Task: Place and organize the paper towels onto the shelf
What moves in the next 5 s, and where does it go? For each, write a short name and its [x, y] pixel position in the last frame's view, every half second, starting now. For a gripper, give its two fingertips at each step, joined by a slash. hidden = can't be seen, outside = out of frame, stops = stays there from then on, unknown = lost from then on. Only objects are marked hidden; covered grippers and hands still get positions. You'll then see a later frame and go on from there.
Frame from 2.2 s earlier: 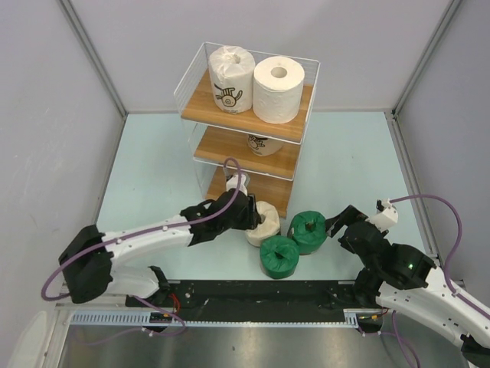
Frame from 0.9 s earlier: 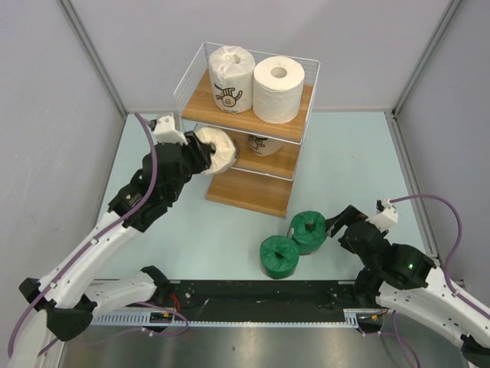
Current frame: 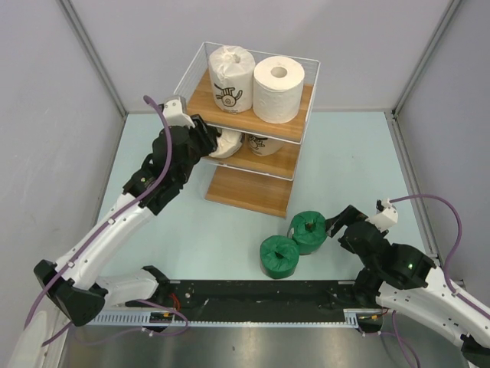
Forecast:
white wrapped paper roll: [224, 138] [226, 136] [226, 133] [221, 127] stops
robot's left gripper: [202, 131]/[214, 128] [199, 133]/[220, 127] [195, 134]/[222, 127] [182, 131]/[210, 123] [175, 142]/[201, 134] [214, 199]/[236, 199] [247, 222]/[269, 228] [259, 237]/[281, 246] [265, 240]/[284, 248] [263, 242]/[281, 249] [266, 243]/[279, 249]

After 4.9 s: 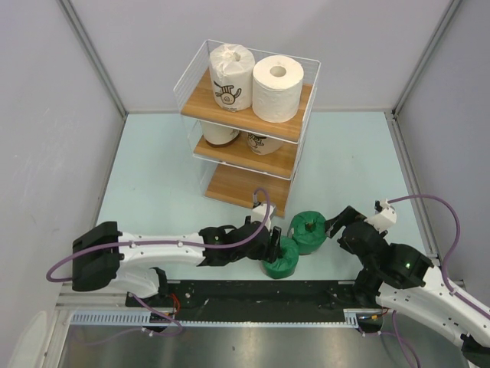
green wrapped paper roll: [279, 257] [275, 255] [250, 220] [246, 201] [254, 191] [261, 189] stops
robot's left gripper: [264, 242]/[280, 250] [264, 243]/[274, 248] [232, 212]/[244, 213] [230, 196]/[241, 193] [237, 189]/[248, 185] [244, 185]/[255, 182] [241, 186]/[258, 180] [231, 185]/[251, 177] [250, 215]/[272, 216] [275, 227]/[298, 231] [293, 219]/[316, 223]

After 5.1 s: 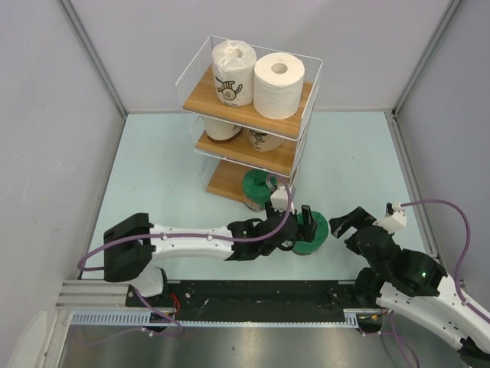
green wrapped paper roll: [309, 232] [309, 232] [308, 232] [299, 236] [266, 234] [230, 217] [230, 208] [236, 202] [235, 203] [230, 207] [230, 207]
robot's left gripper: [293, 220]/[316, 223] [286, 224]/[308, 228] [290, 223]/[306, 225] [291, 223]/[302, 225] [246, 231]/[255, 231] [208, 213]/[218, 210] [213, 204]/[223, 201] [219, 194]/[229, 190] [222, 186]/[230, 183] [204, 192]/[223, 184] [207, 202]/[225, 197]

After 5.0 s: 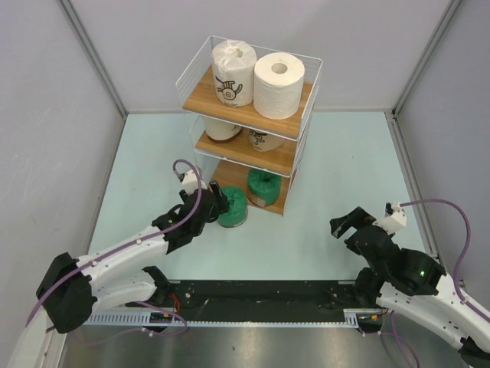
white wrapped paper roll: [222, 123] [222, 123] [222, 123] [222, 123] [222, 123] [223, 122] [224, 120] [224, 120] [223, 120] [214, 127] [209, 132]
green wrapped paper roll: [230, 207] [230, 207] [231, 206] [227, 196] [225, 185] [229, 178] [232, 176] [235, 176] [235, 176] [230, 184] [227, 188]
three-tier wood and wire shelf: [249, 132] [249, 132] [249, 132] [249, 132] [249, 132] [249, 131] [250, 130] [250, 130] [249, 131] [242, 136] [236, 140]
robot's left gripper: [206, 201]/[225, 196] [212, 202]/[228, 198] [215, 202]/[226, 200] [208, 191]/[218, 188] [207, 181]/[217, 178] [214, 175]/[224, 171] [219, 174]/[229, 170] [219, 173]/[232, 166] [215, 176]/[234, 166] [206, 188]/[226, 177] [206, 191]/[226, 179]

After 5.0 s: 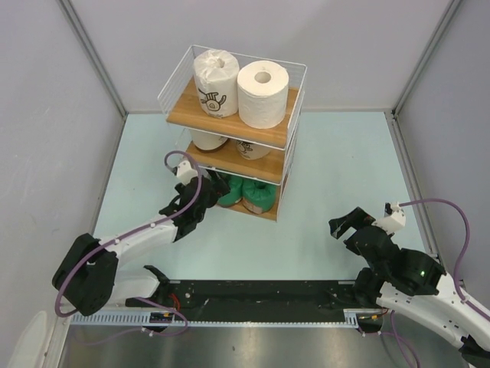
robot's left gripper: [205, 191]/[226, 179] [211, 184]/[228, 172] [217, 180]/[232, 168] [222, 186]/[237, 174] [220, 190]/[234, 178] [217, 186]/[230, 175] [208, 190]/[222, 180] [202, 201]/[217, 192] [202, 204]/[218, 195] [203, 206]/[218, 196] [202, 208]/[218, 199]
robot's right gripper: [332, 221]/[353, 234] [332, 221]/[353, 234] [333, 221]/[353, 234] [333, 221]/[353, 234] [333, 221]/[353, 234] [332, 221]/[353, 234] [331, 221]/[352, 234] [311, 206]/[330, 212] [302, 197]/[302, 197] [287, 200]/[287, 200] [282, 198]/[282, 198]

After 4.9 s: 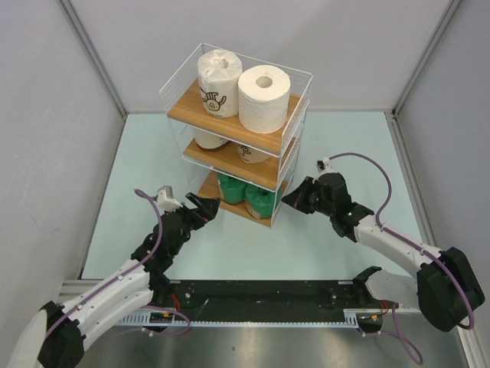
robot's left gripper: [202, 208]/[218, 198] [203, 210]/[218, 200] [203, 210]/[218, 200] [203, 212]/[219, 202] [206, 214]/[223, 205] [206, 214]/[224, 206] [206, 214]/[223, 206] [206, 214]/[223, 206] [202, 198]/[219, 190] [165, 186]/[174, 175] [147, 169]/[148, 167]
robot's right gripper: [283, 198]/[283, 198] [279, 198]/[279, 198] [277, 196]/[277, 196] [277, 192]/[277, 192] [278, 195]/[278, 195] [272, 202]/[272, 202] [269, 203]/[269, 203] [269, 201]/[269, 201] [284, 196]/[284, 196] [296, 200]/[296, 200] [303, 199]/[303, 199]

